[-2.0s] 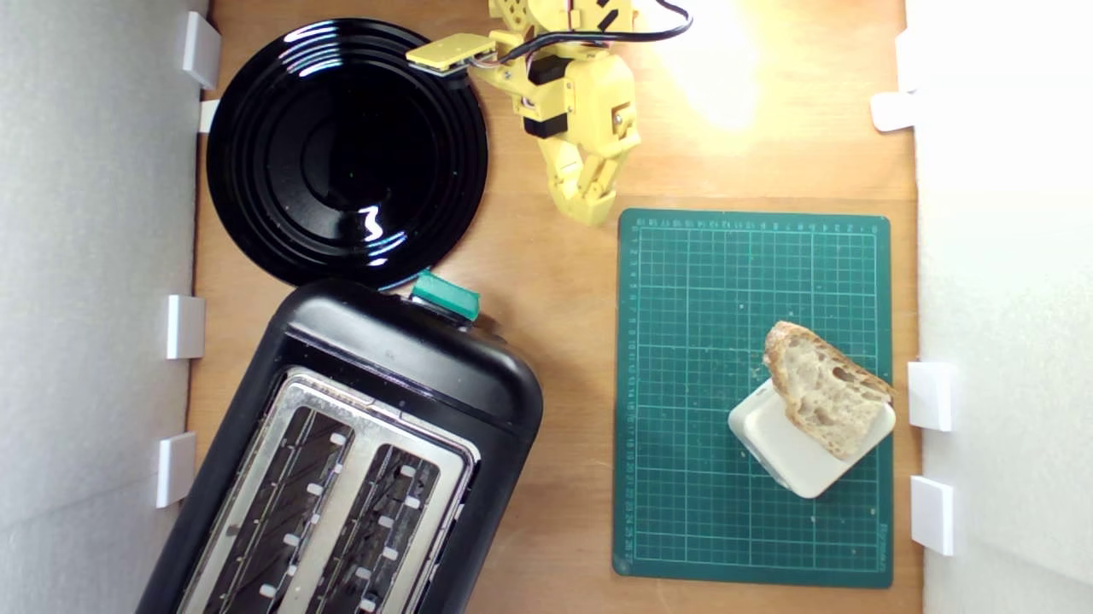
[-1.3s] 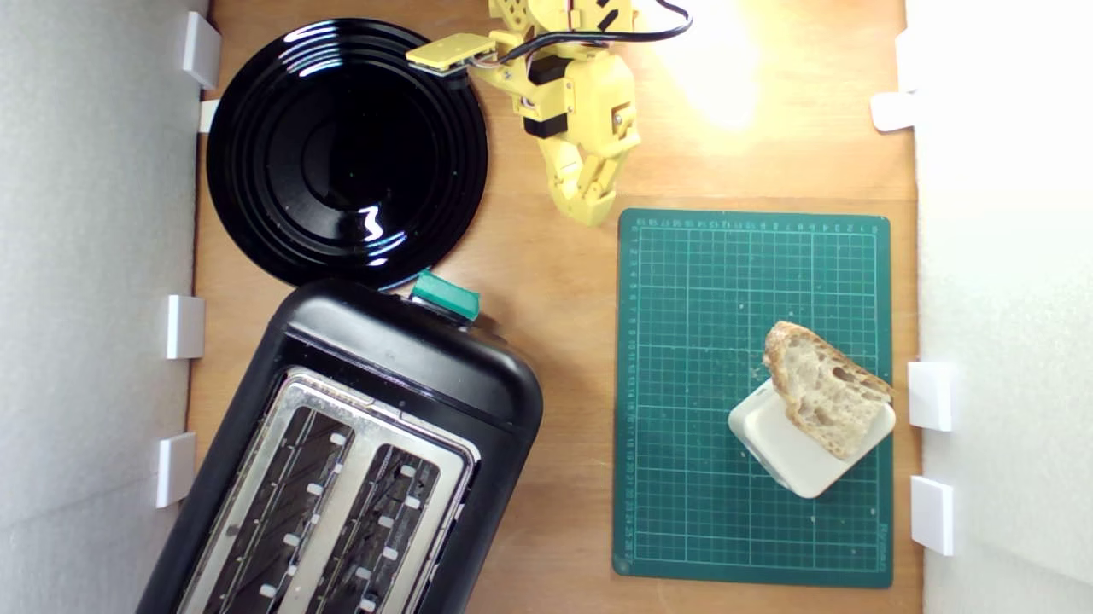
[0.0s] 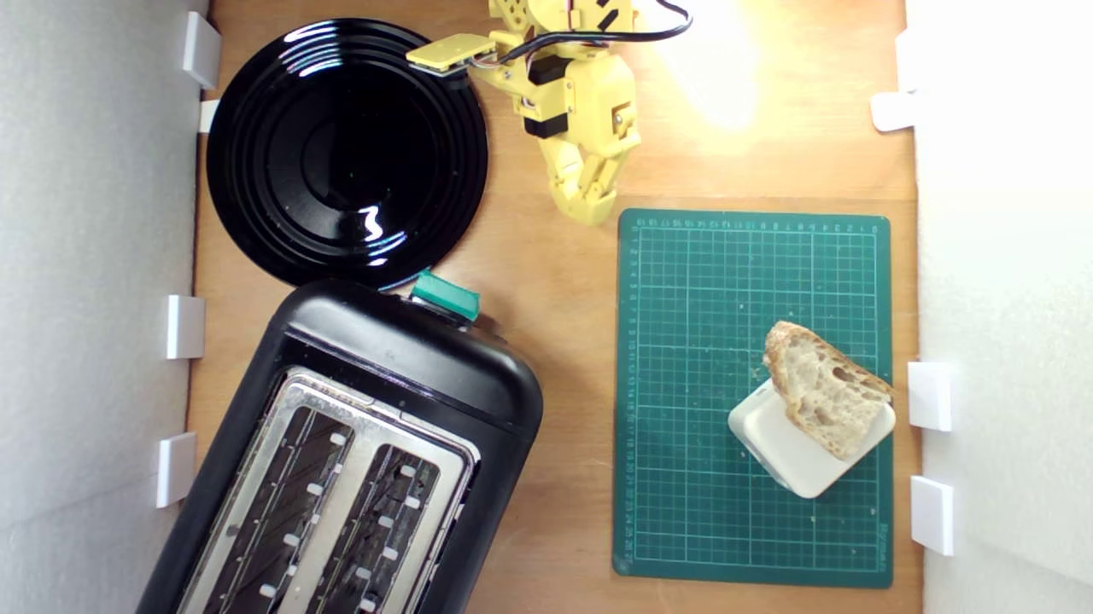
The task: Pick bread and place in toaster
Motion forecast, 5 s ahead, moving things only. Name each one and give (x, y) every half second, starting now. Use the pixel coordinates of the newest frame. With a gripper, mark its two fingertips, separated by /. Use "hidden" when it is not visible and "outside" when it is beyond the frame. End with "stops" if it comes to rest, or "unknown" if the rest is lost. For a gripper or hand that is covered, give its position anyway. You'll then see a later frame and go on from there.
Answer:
robot's right gripper: (582, 222)/(581, 221) (586, 222)/(585, 220) (589, 218)/(588, 216) (600, 251)/(599, 249) (642, 276)/(641, 275) (644, 273)/(643, 272) (702, 251)/(701, 251) (725, 247)/(719, 248) (745, 253)/(726, 258) (757, 264)/(721, 271) (760, 269)/(725, 275)

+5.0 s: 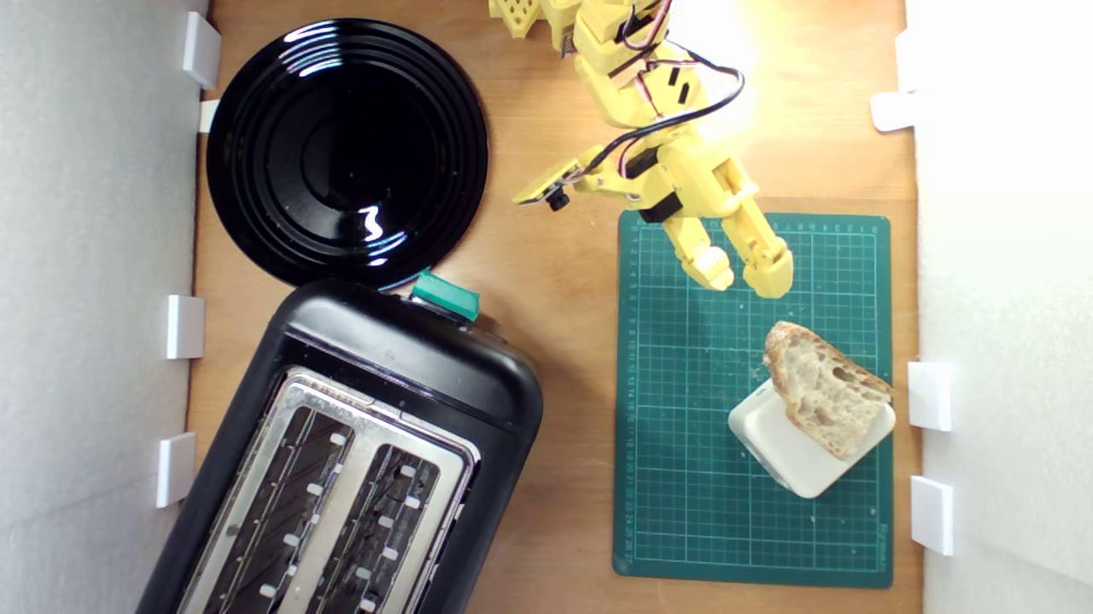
robot's right gripper: (760, 267)/(725, 273) (770, 287)/(735, 294) (774, 296)/(739, 302) (774, 300)/(742, 305) (781, 303)/(749, 309) (786, 306)/(753, 313) (788, 316)/(754, 321) (789, 320)/(755, 324) (796, 329)/(762, 334) (805, 343)/(768, 346) (802, 346)/(765, 347)

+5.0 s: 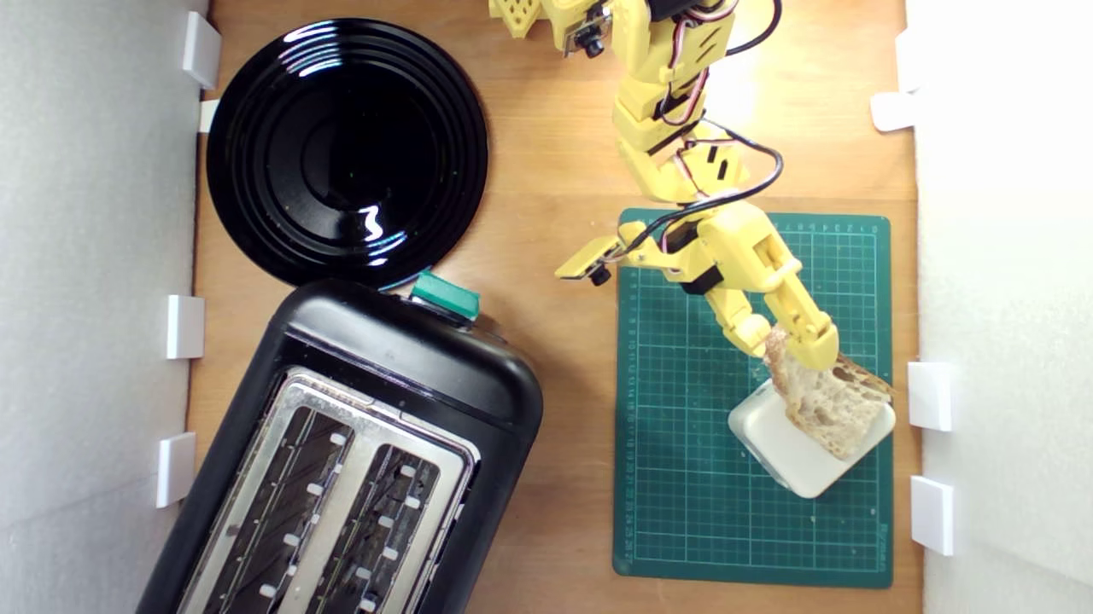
slice of bread: (827, 389) (827, 389) (827, 391) (832, 393) (834, 403) (835, 420) (826, 445) (819, 484) (801, 492) (677, 475) (559, 478)
robot's right gripper: (802, 346)/(765, 347) (796, 343)/(767, 344) (796, 337)/(774, 339) (798, 335)/(778, 338) (810, 350)/(789, 353) (811, 375)/(786, 376) (796, 379)/(775, 379) (780, 411)/(760, 419) (737, 373)/(712, 406) (669, 344)/(634, 382) (593, 430)/(553, 435)

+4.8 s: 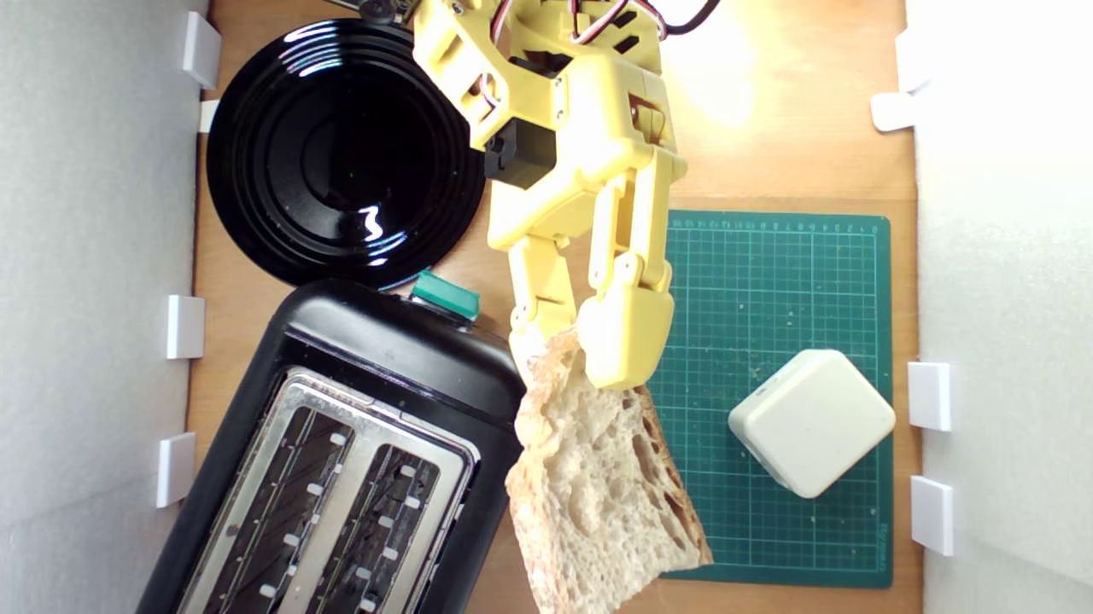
slice of bread: (594, 481) (506, 472) (413, 413) (336, 361) (324, 344) (298, 337) (292, 368) (283, 384) (275, 397) (276, 417) (285, 436)
robot's right gripper: (607, 403)/(572, 419) (550, 433)/(503, 429) (477, 385)/(425, 365) (385, 331)/(335, 301) (376, 311)/(330, 279) (347, 296)/(301, 260) (338, 334)/(293, 298) (323, 348)/(282, 311) (316, 373)/(274, 336) (316, 402)/(273, 365) (326, 422)/(286, 388)

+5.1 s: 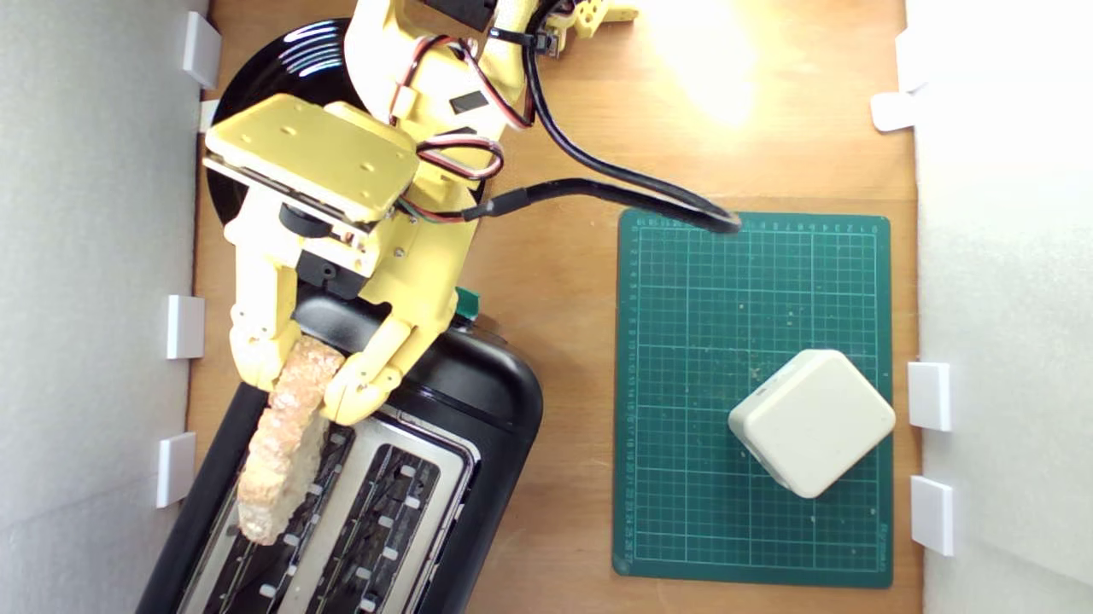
slice of bread: (287, 440) (293, 464) (296, 481) (295, 484) (292, 485) (295, 483) (304, 478) stops
robot's right gripper: (324, 427)/(285, 393) (330, 466)/(291, 434) (332, 479)/(295, 449) (326, 478)/(291, 448) (328, 493)/(276, 448) (313, 488)/(256, 438) (311, 489)/(252, 435) (344, 461)/(294, 401) (535, 380)/(499, 334) (593, 299)/(565, 262) (571, 264)/(546, 233)

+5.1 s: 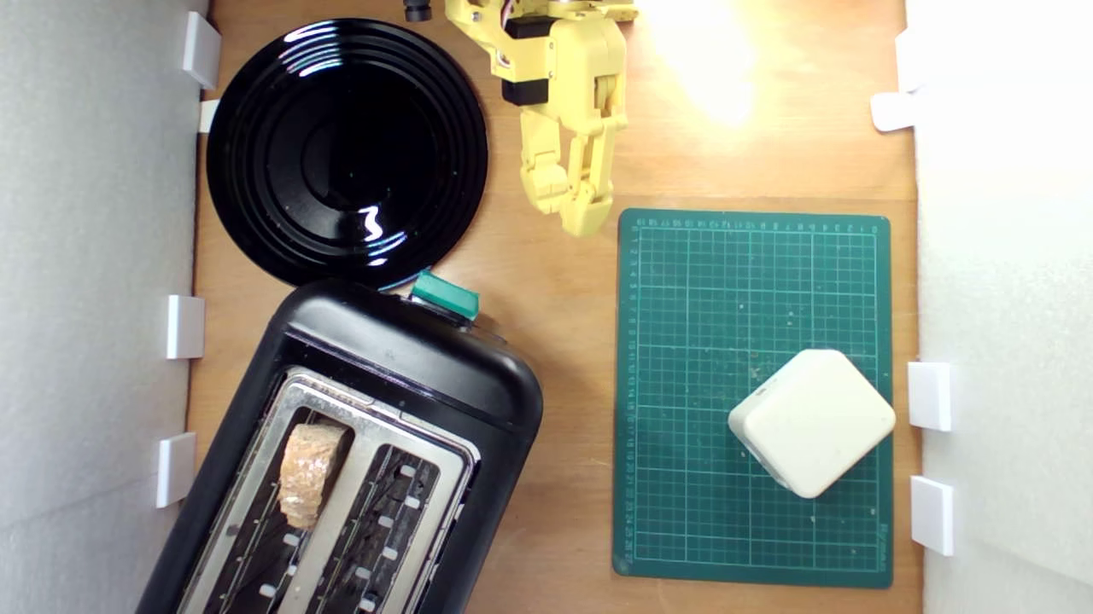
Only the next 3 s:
robot's right gripper: (568, 263)/(544, 231) (561, 242)/(550, 227) (554, 220)/(550, 214) (550, 201)/(548, 198) stops

